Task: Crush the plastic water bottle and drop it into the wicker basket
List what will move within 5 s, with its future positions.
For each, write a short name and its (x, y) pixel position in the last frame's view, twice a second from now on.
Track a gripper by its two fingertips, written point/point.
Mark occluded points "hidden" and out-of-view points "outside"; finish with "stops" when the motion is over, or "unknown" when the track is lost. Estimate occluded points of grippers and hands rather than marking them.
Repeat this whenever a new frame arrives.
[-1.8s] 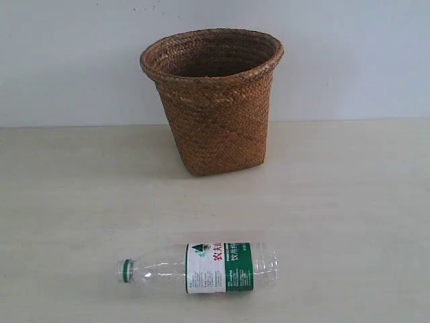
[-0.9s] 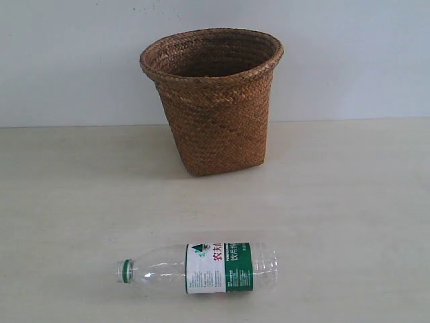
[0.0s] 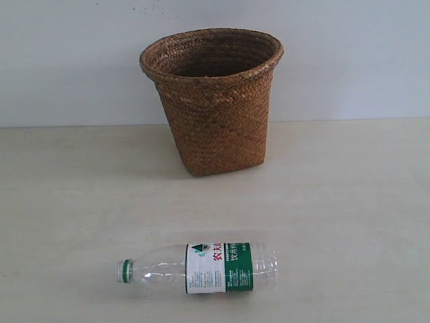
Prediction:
robot's left gripper: outside (66, 152)/(67, 155) (102, 186)/(104, 216) (123, 249)/(108, 293) (142, 259)/(129, 305) (141, 256)/(132, 293) (139, 262)/(134, 285) stops
robot's right gripper: outside (343, 136)/(343, 136) (270, 180)/(270, 180) (246, 205)/(246, 205) (243, 207)/(243, 207) (243, 218)/(243, 218) (232, 222)/(232, 222) (203, 234)/(203, 234) (179, 240)/(179, 240) (178, 254)/(179, 254) (192, 257)/(192, 257)

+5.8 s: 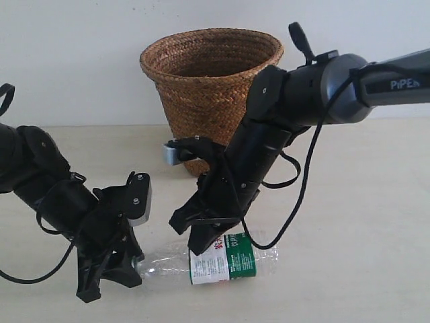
clear plastic water bottle: (201, 261) (201, 266) (201, 266) (200, 267) (198, 268) (200, 268) (201, 262) (213, 245) (211, 100) hidden hidden
robot's left gripper: (140, 261)/(137, 284) (140, 261)/(137, 284) (140, 262)/(137, 284) (140, 261)/(137, 284) (138, 263)/(135, 286) (139, 263)/(135, 286) (140, 262)/(137, 284) (148, 244)/(144, 267) (149, 154)/(147, 175) (155, 3)/(179, 38) (126, 78)/(128, 80)
robot's right gripper: (192, 245)/(192, 245) (200, 267)/(200, 266) (197, 269)/(197, 269) (183, 233)/(183, 233) (188, 270)/(188, 270) (191, 264)/(191, 264) (203, 197)/(203, 197) (327, 181)/(327, 181) (391, 161)/(391, 161) (386, 161)/(386, 161) (379, 158)/(380, 158)

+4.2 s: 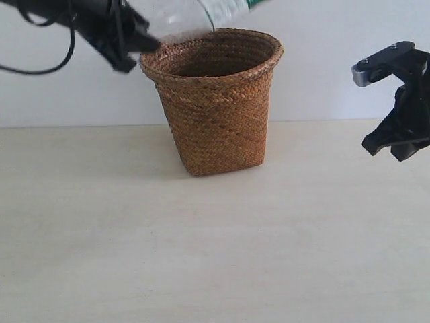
robot's left gripper: (150, 24)/(161, 45) (156, 17)/(168, 40) (86, 97)/(88, 99) (26, 121)/(29, 123) outside outside outside outside outside outside outside
robot's right gripper: (398, 157)/(398, 157) (382, 157)/(382, 157) (407, 178)/(407, 178) outside outside outside outside stops

